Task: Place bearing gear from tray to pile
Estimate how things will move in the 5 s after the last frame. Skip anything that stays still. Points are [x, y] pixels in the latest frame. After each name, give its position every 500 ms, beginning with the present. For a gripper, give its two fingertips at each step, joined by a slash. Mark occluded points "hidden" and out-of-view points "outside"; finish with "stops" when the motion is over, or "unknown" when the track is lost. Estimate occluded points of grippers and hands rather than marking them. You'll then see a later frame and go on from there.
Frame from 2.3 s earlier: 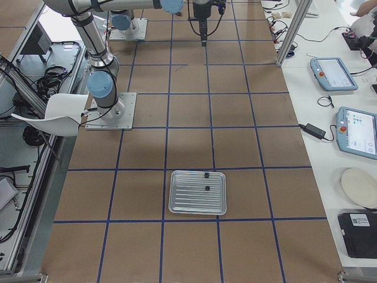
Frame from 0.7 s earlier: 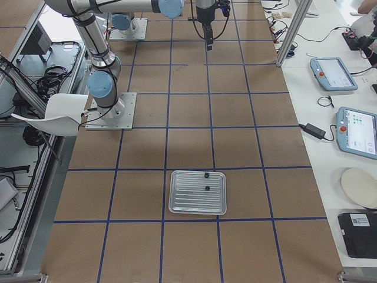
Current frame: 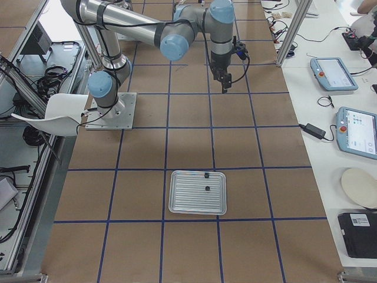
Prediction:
small black bearing gear: [207, 188] [207, 188] [207, 188] [207, 188] [207, 188] [207, 188] [207, 188] [208, 188] [209, 163] [210, 119] [209, 80]
robot's right gripper: [216, 77]/[224, 90] [216, 124]/[224, 139] [205, 163]/[213, 181] [205, 176]/[212, 193] [205, 178]/[212, 194] [206, 182]/[210, 192] [207, 185]/[209, 190] [207, 185]/[209, 189] [216, 164]/[217, 169] [219, 117]/[220, 120] [208, 76]/[209, 79]

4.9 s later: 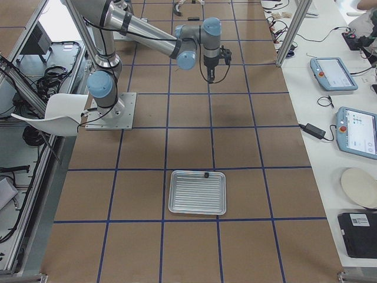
small black bearing gear: [210, 81] [203, 71] [195, 61] [194, 60] hidden hidden hidden [194, 60] [193, 60] [194, 59] [196, 57]
robot's left gripper: outside/[193, 5] outside/[193, 6] outside/[193, 7] [190, 5]/[190, 13] [189, 14]/[188, 22] [191, 32]/[190, 41] [194, 47]/[191, 56] [194, 54]/[192, 61] [194, 56]/[192, 62] [193, 59]/[192, 62] [195, 57]/[194, 59]
robot's right gripper: [210, 80]/[210, 83] [199, 60]/[199, 63] [193, 58]/[193, 60] [198, 55]/[197, 62] [208, 64]/[211, 75] [209, 95]/[217, 107] [204, 125]/[213, 138] [195, 156]/[209, 169] [194, 172]/[212, 179] [197, 173]/[215, 176] [198, 174]/[214, 176]

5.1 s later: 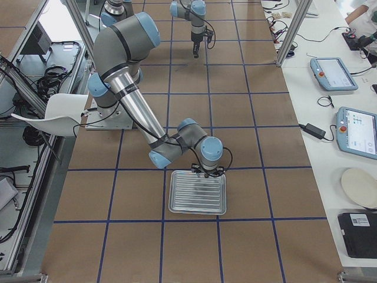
small black bearing gear: [196, 57] [200, 36] [205, 15] [199, 9] [194, 8] hidden hidden hidden hidden hidden hidden
small black bearing gear: [207, 175] [207, 174] [207, 173] [215, 146] [218, 113] [211, 80] [204, 58] [200, 58] [196, 59] stops
robot's left gripper: [196, 56]/[195, 58] [206, 29]/[206, 31] [204, 11]/[204, 13] [194, 8]/[195, 9] [192, 10]/[192, 12] [191, 10]/[192, 13] [193, 5]/[194, 11] [198, 2]/[199, 9] [201, 6]/[201, 12] [203, 20]/[203, 28] [199, 36]/[199, 44]
robot's right gripper: [199, 174]/[214, 176] [202, 173]/[213, 175] [206, 173]/[211, 174] [215, 151]/[220, 152] [218, 111]/[222, 113] [213, 75]/[215, 77] [201, 55]/[202, 57] [195, 54]/[196, 58] [206, 48]/[210, 57] [213, 47]/[217, 58] [204, 40]/[206, 52]

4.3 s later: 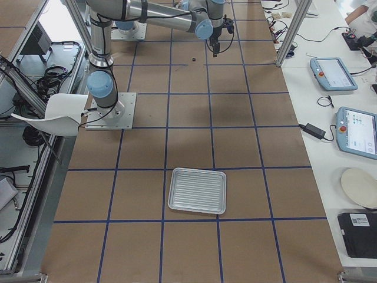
small black bearing gear: [194, 59] [194, 59] [194, 59] [194, 59] [193, 60] [197, 52] [202, 41] hidden hidden hidden hidden
robot's left gripper: [203, 12]/[203, 19] [201, 29]/[201, 36] [198, 42]/[197, 51] [195, 51]/[195, 59] [193, 56]/[192, 62] [194, 57]/[193, 59] [203, 34]/[203, 37] [201, 8]/[202, 10] [193, 3]/[194, 4] [192, 6]/[193, 8] [192, 8]/[192, 10]
robot's right gripper: [211, 46]/[214, 56] [210, 44]/[212, 56] [203, 38]/[205, 50] [212, 39]/[214, 51] [211, 38]/[212, 49] [210, 38]/[211, 50] [210, 37]/[211, 49] [210, 37]/[211, 49] [208, 40]/[209, 51] stops

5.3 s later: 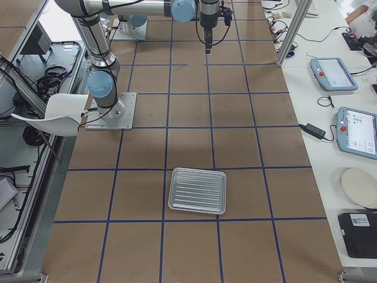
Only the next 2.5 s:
robot's left gripper: [192, 9]/[192, 10] [192, 6]/[193, 9] [198, 1]/[199, 6] outside/[205, 3] outside/[199, 3] outside/[189, 1]

